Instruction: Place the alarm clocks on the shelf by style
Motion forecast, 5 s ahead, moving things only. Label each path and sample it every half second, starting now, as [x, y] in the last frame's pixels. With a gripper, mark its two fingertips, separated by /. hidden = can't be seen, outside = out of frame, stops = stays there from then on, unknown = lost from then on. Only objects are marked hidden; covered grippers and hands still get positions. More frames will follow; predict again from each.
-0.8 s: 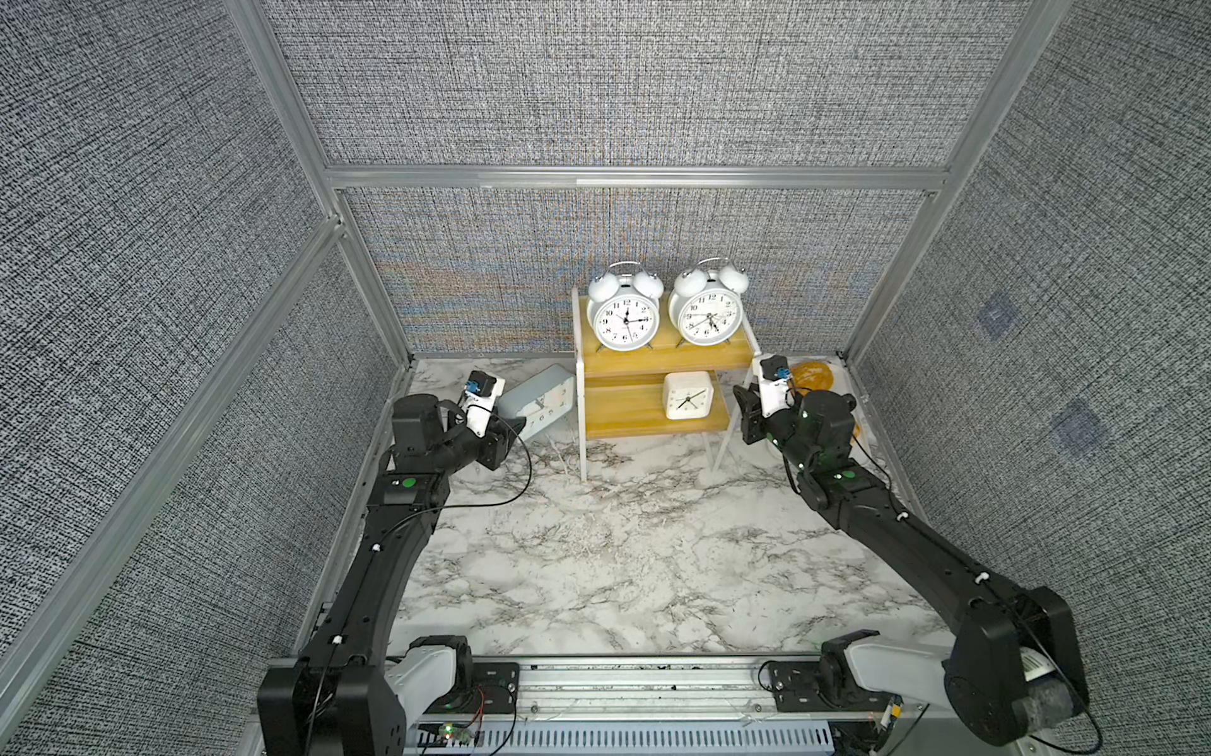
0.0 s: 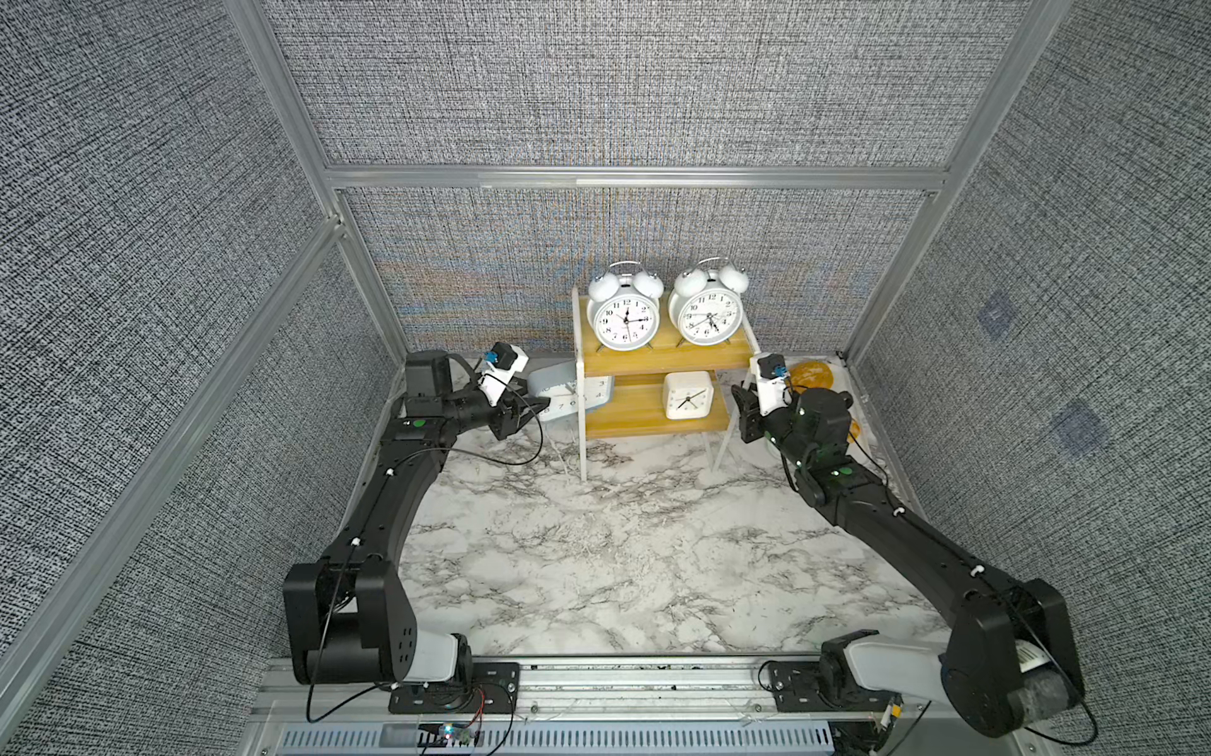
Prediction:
gray rectangular alarm clock: [570, 391] [590, 395] [605, 400] [615, 402] stops
robot's left gripper: [535, 386]/[548, 402] [556, 387]/[564, 403] [574, 387]/[580, 403] [584, 389]/[590, 404] [585, 388]/[591, 403] [585, 385]/[592, 403] [583, 382]/[592, 403] [580, 386]/[589, 408] [571, 386]/[581, 409] stops

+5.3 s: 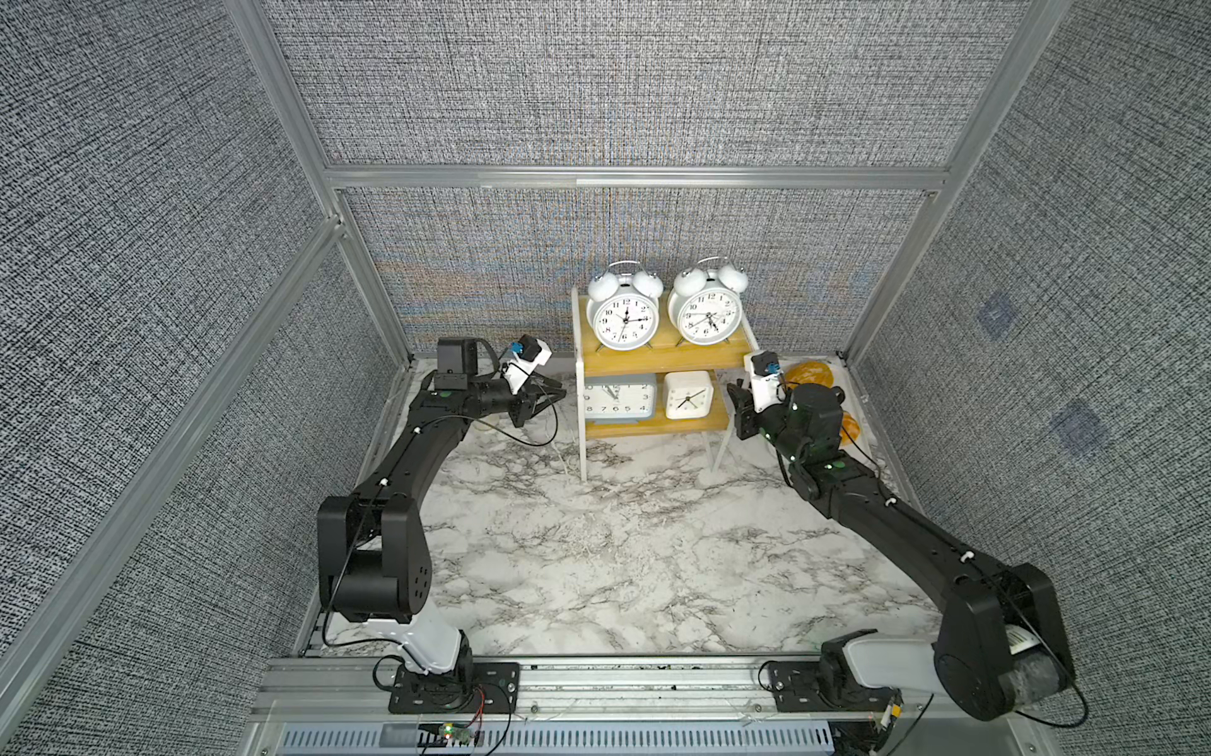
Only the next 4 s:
robot's left gripper: [560, 386]/[565, 394] [571, 380]/[572, 381] [578, 384]/[579, 385] [565, 384]/[571, 392] [529, 388]/[555, 408] [468, 411]/[515, 419] [436, 450]/[487, 447] [438, 460]/[488, 459] [457, 456]/[504, 458]
robot's right gripper: [728, 387]/[737, 383] [727, 386]/[737, 382] [727, 385]/[737, 381] [720, 391]/[744, 381] [723, 420]/[762, 405] [751, 438]/[796, 434] [790, 449]/[842, 460] [789, 461]/[841, 468] [776, 462]/[826, 464]

